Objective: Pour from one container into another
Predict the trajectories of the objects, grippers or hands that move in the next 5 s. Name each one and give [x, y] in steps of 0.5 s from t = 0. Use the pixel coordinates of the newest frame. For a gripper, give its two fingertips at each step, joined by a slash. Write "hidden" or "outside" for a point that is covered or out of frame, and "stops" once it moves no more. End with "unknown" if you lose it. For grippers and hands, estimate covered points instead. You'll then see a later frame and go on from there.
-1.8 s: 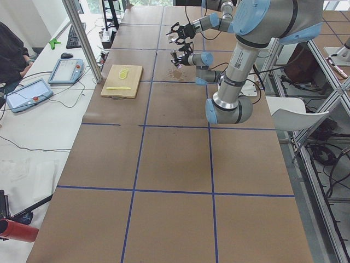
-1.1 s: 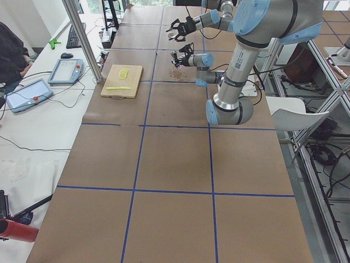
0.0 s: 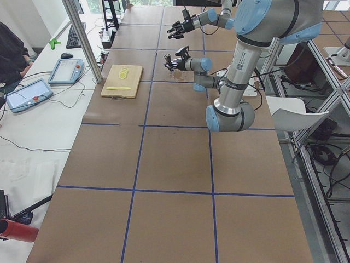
steel jigger: [169, 62] [163, 73] [161, 81] [159, 89] [157, 98] [156, 106] [155, 113] [154, 117] [154, 121] [156, 123] [159, 124]
robot's left gripper: [165, 66]/[167, 65] [159, 76]/[160, 74] [156, 88]/[157, 86] [154, 93]/[154, 91] [150, 96]/[150, 94] [152, 111]/[152, 108] [150, 121]/[150, 119] [150, 125]/[149, 123] [150, 128]/[149, 125] [149, 128]/[149, 126] [151, 130]/[151, 128]
robot's right gripper: [168, 38]/[167, 34] [168, 36]/[168, 32] [167, 33]/[167, 29] [166, 33]/[166, 29] [166, 33]/[166, 29] [166, 33]/[166, 29] [166, 32]/[166, 29] [167, 32]/[167, 29] stops

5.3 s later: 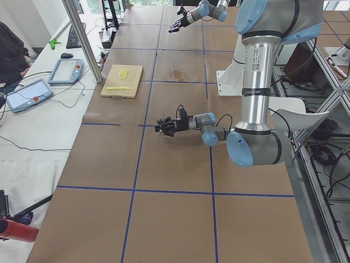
robot's left gripper: [155, 131]/[155, 128] [158, 129]/[157, 126] [159, 128]/[158, 125] [159, 126]/[159, 124] [160, 126]/[159, 124] [160, 127]/[160, 124] [160, 128]/[160, 123] [163, 131]/[162, 119] [164, 130]/[163, 118] [166, 131]/[165, 120] [171, 132]/[170, 120]

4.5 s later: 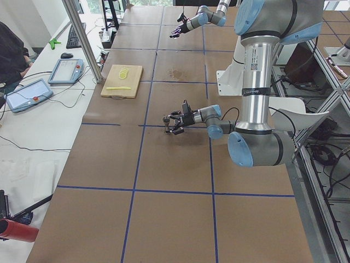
small clear glass cup: [172, 35] [173, 35] [173, 36] [175, 38] [178, 40] [180, 43] [180, 44] stops
robot's left gripper: [166, 131]/[165, 120] [171, 132]/[170, 120] [178, 129]/[177, 117] [181, 127]/[180, 115] [183, 126]/[183, 114] [184, 125]/[184, 113] [184, 124]/[184, 113] [185, 124]/[185, 112] [190, 119]/[190, 107] [194, 116]/[195, 104] [198, 112]/[198, 100]
robot's right gripper: [170, 38]/[172, 34] [170, 38]/[172, 35] [171, 38]/[172, 35] [172, 40]/[174, 37] [175, 43]/[176, 40] [177, 47]/[179, 44] [178, 49]/[179, 45] [178, 49]/[179, 44] [178, 49]/[180, 43] [179, 48]/[181, 42] [185, 48]/[186, 41]

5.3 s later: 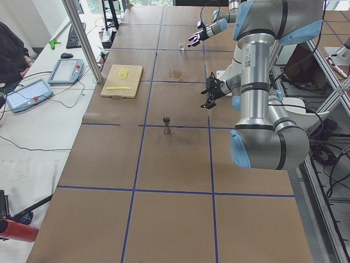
robot's left gripper: [201, 107]/[201, 95] [205, 100]/[205, 87] [200, 93]/[201, 81] [185, 87]/[189, 75] [160, 93]/[168, 83] [132, 125]/[144, 116] [125, 162]/[138, 150] [135, 184]/[147, 168] [141, 190]/[152, 174] stops
robot's right gripper: [188, 47]/[189, 42] [190, 45]/[191, 39] [188, 42]/[189, 36] [181, 34]/[181, 27] [172, 25]/[171, 19] [172, 17]/[170, 11] [174, 10]/[171, 5] [175, 7]/[172, 3] [176, 7]/[175, 3] stops

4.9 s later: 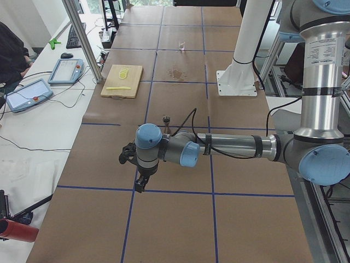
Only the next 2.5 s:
robot's left gripper: [143, 190]/[153, 173] [145, 189]/[150, 170] [147, 184]/[150, 165] stops

